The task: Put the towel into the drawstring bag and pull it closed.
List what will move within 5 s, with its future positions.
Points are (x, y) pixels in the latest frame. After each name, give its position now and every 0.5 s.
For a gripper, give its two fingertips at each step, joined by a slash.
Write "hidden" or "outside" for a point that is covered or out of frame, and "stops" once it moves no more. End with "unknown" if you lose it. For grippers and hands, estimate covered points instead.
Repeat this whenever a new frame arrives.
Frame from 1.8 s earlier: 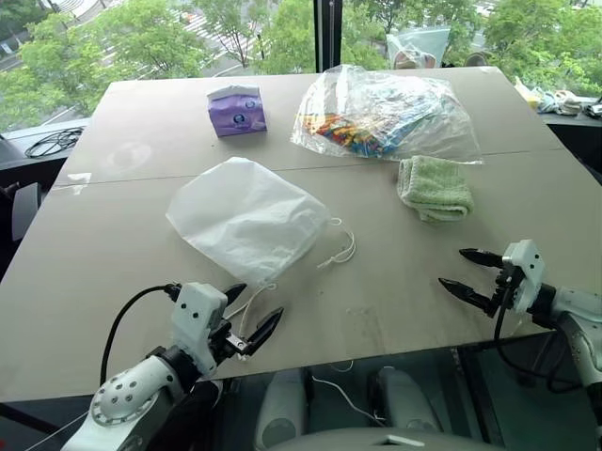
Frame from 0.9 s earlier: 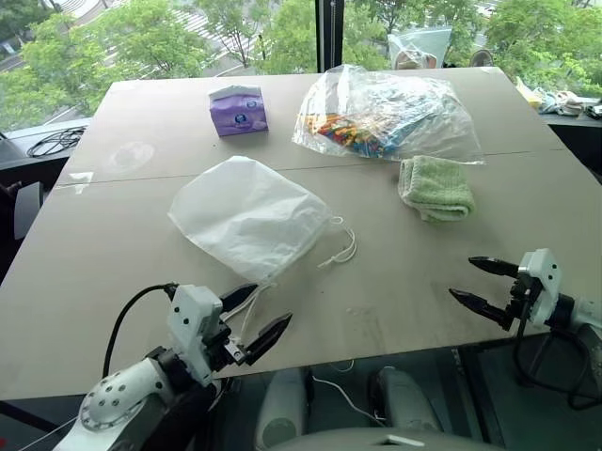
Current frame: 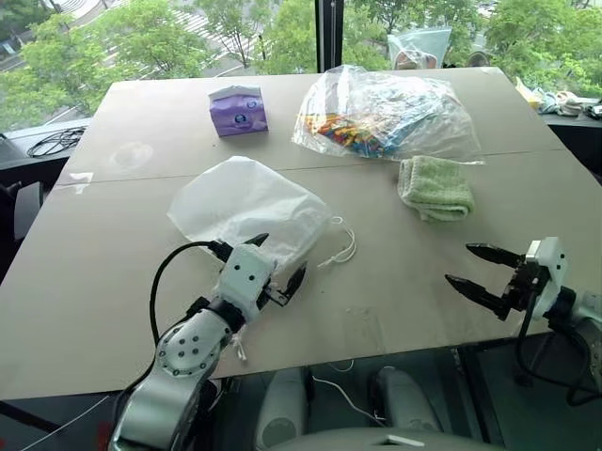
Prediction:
white drawstring bag: (248, 218) (248, 217) (248, 215) (245, 211) (248, 197) (252, 182) (251, 173) (240, 173) (233, 174) (237, 177) (240, 180)
left gripper: (268, 234)/(307, 262) (266, 229)/(303, 257) (263, 223)/(300, 252) (257, 215)/(294, 243) (255, 194)/(280, 212) (254, 173)/(266, 181) (252, 162)/(256, 165) (244, 168)/(250, 172) (239, 172)/(245, 176) (240, 173)/(246, 177) (244, 175)/(249, 178)
right gripper: (466, 245)/(445, 275) (458, 243)/(438, 273) (449, 240)/(431, 271) (443, 238)/(425, 270) (443, 215)/(420, 246) (443, 192)/(416, 223) (445, 171)/(419, 198) (443, 168)/(419, 187) (441, 169)/(420, 182) (439, 176)/(425, 187) (428, 185)/(420, 192)

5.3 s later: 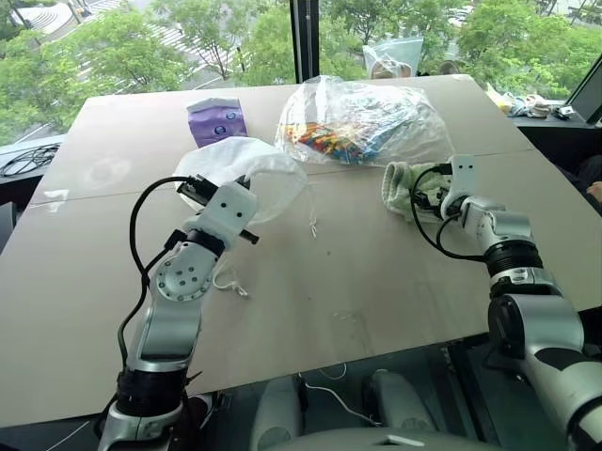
white drawstring bag: (240, 180) (230, 175) (237, 172) (271, 168) (298, 177) (282, 198) (265, 220) (263, 171) (286, 118) (325, 117) (301, 143)
green folded towel: (419, 192) (415, 191) (403, 195) (351, 219) (331, 240) (331, 235) (331, 230) (331, 212) (346, 172) (356, 160) (348, 165)
left gripper: (245, 176)/(250, 179) (229, 162)/(235, 165) (236, 162)/(242, 165) (264, 158)/(267, 162) (296, 180)/(298, 183) (302, 194)/(304, 198) (308, 208)/(309, 212) (324, 222)/(325, 225) (338, 210)/(340, 213) (376, 159)/(378, 163) (358, 151)/(360, 155)
right gripper: (417, 190)/(411, 195) (411, 189)/(407, 194) (403, 195)/(399, 200) (354, 215)/(357, 219) (331, 236)/(334, 240) (328, 230)/(331, 234) (325, 224)/(327, 228) (333, 217)/(335, 221) (360, 164)/(357, 168) (373, 154)/(370, 158) (357, 158)/(354, 162)

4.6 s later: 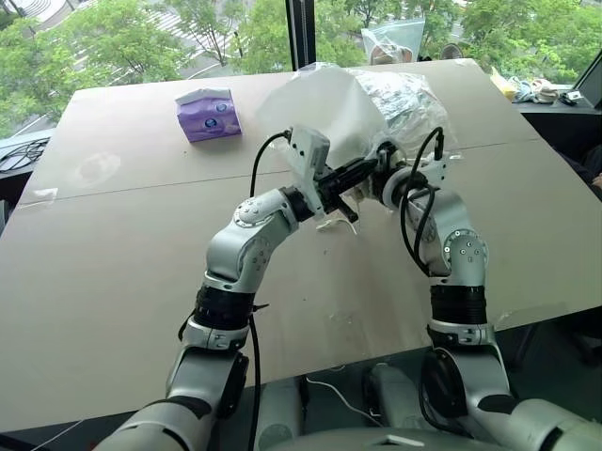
white drawstring bag: (324, 122) (295, 148) (273, 173) (305, 178) (330, 176) (335, 176) (336, 177) (331, 179) (318, 185) (303, 192) (303, 194)
green folded towel: (357, 163) (346, 165) (332, 173) (328, 186) (334, 183) (335, 181) (335, 183) (328, 185) (315, 196) (302, 209) (300, 210)
left gripper: (376, 159)/(378, 163) (353, 149)/(355, 153) (339, 148)/(341, 151) (339, 168)/(341, 172) (325, 156)/(327, 159) (319, 143)/(321, 146) (320, 143)/(322, 146) (311, 143)/(319, 146) (282, 150)/(296, 152) (238, 195)/(249, 198) (234, 248)/(244, 254)
right gripper: (376, 154)/(373, 158) (352, 159)/(349, 163) (329, 171)/(327, 176) (334, 180)/(330, 187) (356, 183)/(346, 190) (375, 195)/(360, 207) (382, 203)/(371, 218) (372, 212)/(367, 219) (353, 221)/(348, 229) (333, 210)/(331, 216) (333, 185)/(331, 188)

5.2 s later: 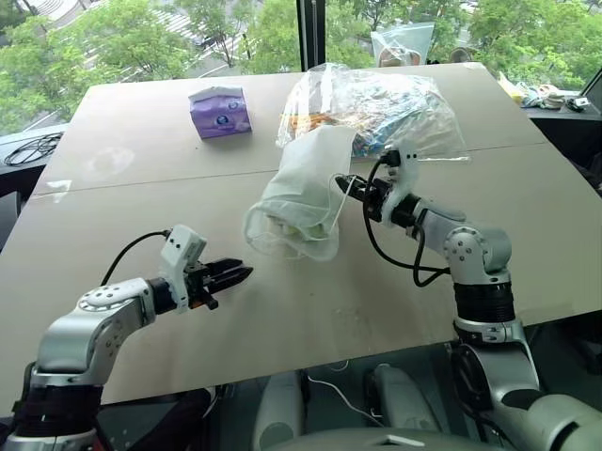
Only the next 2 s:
white drawstring bag: (304, 195) (305, 196) (309, 197) (303, 181) (310, 145)
green folded towel: (301, 211) (303, 213) (306, 211) (302, 189) (312, 154)
left gripper: (243, 261)/(253, 269) (272, 249)/(285, 262) (288, 246)/(294, 251) (223, 173)/(227, 176) (94, 92)/(100, 93)
right gripper: (337, 177)/(335, 179) (341, 176)/(339, 179) (340, 176)/(338, 179) (374, 135)/(372, 139) (462, 102)/(458, 105)

